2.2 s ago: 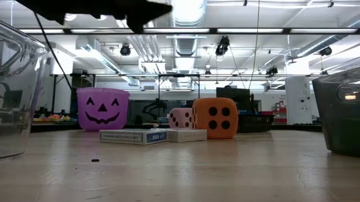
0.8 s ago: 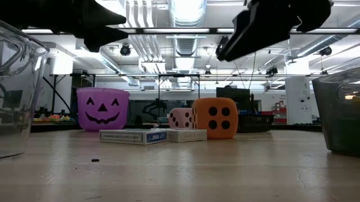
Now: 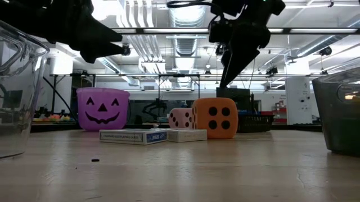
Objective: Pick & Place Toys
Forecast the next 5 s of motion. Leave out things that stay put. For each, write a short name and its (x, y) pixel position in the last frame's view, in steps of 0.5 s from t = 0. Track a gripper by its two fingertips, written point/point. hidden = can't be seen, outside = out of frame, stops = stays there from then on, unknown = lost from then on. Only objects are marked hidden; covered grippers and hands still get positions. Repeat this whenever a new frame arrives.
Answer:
robot's left gripper: (125, 51)/(122, 39) (124, 52)/(122, 40) (124, 53)/(122, 40) (124, 54)/(122, 41) (123, 57)/(122, 45) (123, 57)/(122, 45) (123, 56)/(122, 47) (121, 59)/(120, 50) (121, 60)/(120, 51) (119, 66)/(117, 58) (119, 66)/(117, 57)
robot's right gripper: (226, 82)/(222, 88) (209, 87)/(204, 89) (200, 108)/(201, 110) (200, 125)/(201, 125) (201, 128)/(201, 128) (199, 124)/(200, 124) (167, 74)/(167, 77) (155, 21)/(153, 25) outside (279, 5)/(270, 16) outside

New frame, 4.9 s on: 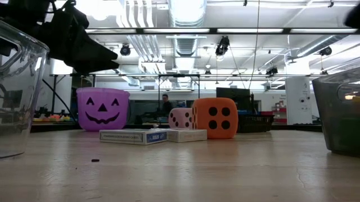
orange foam die: (215, 118) (215, 118) (215, 118) (215, 118) (215, 118) (215, 118) (215, 118) (210, 118) (197, 107) (162, 47) (82, 9)
robot's left gripper: (119, 66)/(117, 57) (119, 66)/(117, 57) (119, 65)/(118, 56) (120, 60)/(119, 51) (121, 60)/(119, 50) (120, 61)/(118, 51) (120, 60)/(118, 51) (120, 59)/(118, 50) (120, 60)/(118, 51) (120, 63)/(117, 55) (114, 69)/(115, 65)
robot's right gripper: outside outside outside outside (217, 23)/(214, 25) (223, 91)/(218, 84) (220, 104)/(217, 97) (211, 122)/(210, 112) (208, 106)/(208, 102) (188, 40)/(188, 41) outside

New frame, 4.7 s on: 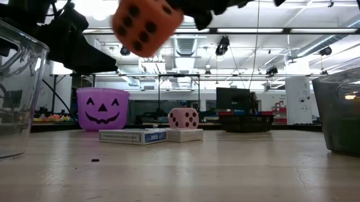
orange foam die: (147, 24) (38, 0) (0, 0) (0, 50) (0, 99) (0, 109) stops
robot's left gripper: (118, 68)/(116, 62) (113, 68)/(114, 64) (112, 70)/(113, 67) (112, 70)/(113, 67) (116, 64)/(113, 56) (131, 54)/(129, 43) (170, 77)/(178, 75) (187, 83)/(195, 88) (182, 102)/(188, 109) (177, 112)/(184, 118) (177, 116)/(178, 117)
robot's right gripper: (165, 6)/(165, 8) outside outside outside outside outside outside/(217, 6) (259, 24)/(245, 36) (261, 25)/(246, 36) stops

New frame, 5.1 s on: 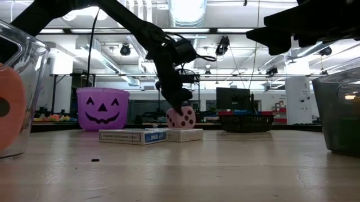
pink foam die: (181, 120) (192, 117) (204, 114) (226, 113) (245, 116) (239, 118) (236, 119) (234, 119) (232, 119) (212, 95) (192, 71)
robot's left gripper: (176, 116)/(177, 117) (181, 94)/(182, 94) (178, 88)/(178, 88) (191, 80)/(195, 81) (199, 83)/(207, 84) (205, 75)/(211, 72) (193, 48)/(196, 40) (144, 39)/(142, 29) (142, 40)/(140, 30) (141, 42)/(139, 33) (139, 49)/(137, 41)
robot's right gripper: (262, 24)/(247, 36) (262, 25)/(247, 37) (262, 25)/(247, 37) (262, 25)/(247, 37) (257, 30)/(246, 41) (252, 74)/(248, 76) (244, 99)/(242, 92) (233, 122)/(233, 112) (235, 121)/(235, 119) (232, 103)/(232, 102) (207, 64)/(207, 65)

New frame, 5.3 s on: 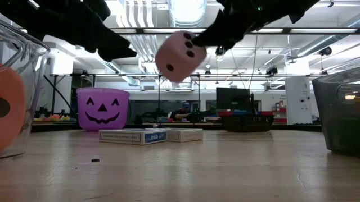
pink foam die: (181, 57) (173, 39) (126, 21) hidden hidden hidden hidden hidden hidden hidden hidden
robot's left gripper: (137, 55)/(130, 46) (135, 52)/(124, 41) (116, 44)/(103, 34) (103, 40)/(94, 31) (101, 44)/(94, 36) (101, 44)/(94, 36) (101, 44)/(94, 36) (104, 41)/(94, 28) (99, 46)/(88, 34) (100, 62)/(91, 51) (120, 72)/(112, 64)
robot's right gripper: (193, 44)/(193, 45) (187, 28)/(187, 29) (157, 13)/(157, 14) outside outside outside outside outside outside (255, 19)/(246, 32) (239, 52)/(236, 63)

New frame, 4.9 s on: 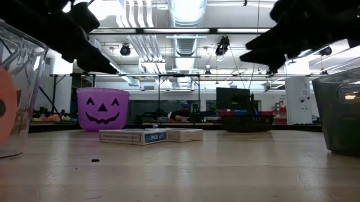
robot's left gripper: (115, 73)/(108, 64) (124, 68)/(117, 60) (123, 67)/(116, 61) (123, 67)/(117, 62) (117, 75)/(109, 67) (98, 88)/(82, 75) stops
robot's right gripper: (246, 47)/(241, 59) (209, 96)/(211, 97) (185, 105)/(189, 107) (180, 121)/(187, 122) (170, 109)/(178, 112) (167, 108)/(175, 111) (166, 104)/(173, 110) (168, 105)/(177, 112) (168, 111)/(185, 118) (175, 117)/(191, 123) (175, 117)/(187, 122)

